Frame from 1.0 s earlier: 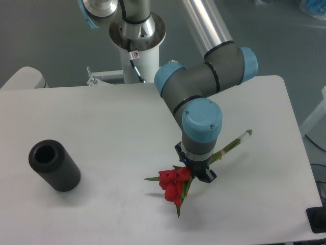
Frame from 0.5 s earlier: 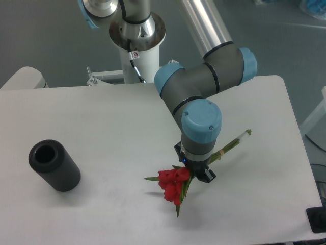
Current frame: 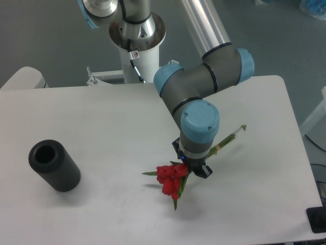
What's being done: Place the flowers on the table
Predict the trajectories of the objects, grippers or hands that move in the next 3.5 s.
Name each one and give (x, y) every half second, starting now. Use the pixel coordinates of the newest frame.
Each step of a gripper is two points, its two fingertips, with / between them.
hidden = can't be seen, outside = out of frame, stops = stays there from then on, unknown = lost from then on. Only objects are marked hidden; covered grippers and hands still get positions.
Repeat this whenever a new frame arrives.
bouquet of red tulips: (192, 166) (184, 145) (170, 129) (157, 122) (149, 128) (149, 138) stops
gripper: (192, 171)/(188, 167) (185, 151)/(182, 147) (168, 130)/(166, 126) (150, 122)/(148, 115) (148, 131)/(142, 107) (155, 135)/(148, 110) (179, 150)/(169, 125) (194, 171)/(181, 146)

